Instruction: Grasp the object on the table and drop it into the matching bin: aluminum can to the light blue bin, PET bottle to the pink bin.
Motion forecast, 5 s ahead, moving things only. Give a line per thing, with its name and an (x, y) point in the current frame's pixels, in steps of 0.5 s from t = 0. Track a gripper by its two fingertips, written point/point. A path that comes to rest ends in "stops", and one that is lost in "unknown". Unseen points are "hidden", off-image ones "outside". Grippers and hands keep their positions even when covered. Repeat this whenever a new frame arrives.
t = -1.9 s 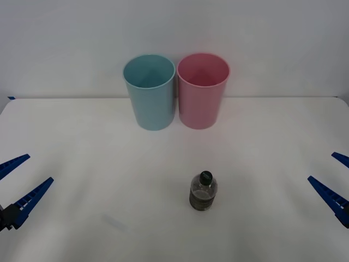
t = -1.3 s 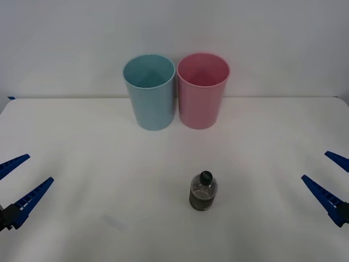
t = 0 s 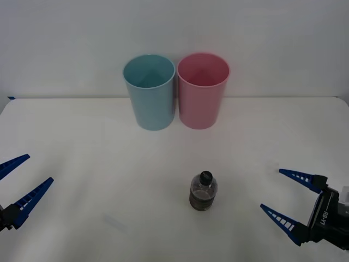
PET bottle with black cap: (203, 192) (203, 192) (203, 192) (203, 192) (203, 192) (204, 191) (204, 188) (206, 181) (214, 159) (228, 125) (242, 86)
robot's right gripper: (264, 205)/(280, 173) (238, 213)/(253, 181) (220, 213)/(236, 180) (206, 207)/(221, 176) (193, 203)/(209, 173) (187, 200)/(203, 172) (193, 189)/(197, 181) (195, 183)/(199, 176) (199, 164)/(204, 157) (212, 126)/(217, 120) (226, 86)/(232, 82)

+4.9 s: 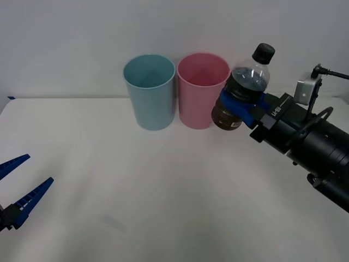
PET bottle with black cap: (242, 90) (242, 59) (231, 41) (218, 32) (210, 28) (203, 56) hidden hidden hidden hidden hidden
robot's right gripper: (225, 91)/(231, 86) (228, 60)/(235, 55) (216, 43)/(222, 39) (204, 36)/(210, 32) (197, 33)/(203, 29) (191, 36)/(207, 27) (188, 44)/(212, 29) (201, 64)/(225, 46) (225, 99)/(247, 76) (252, 140)/(274, 113) (278, 179)/(301, 150)

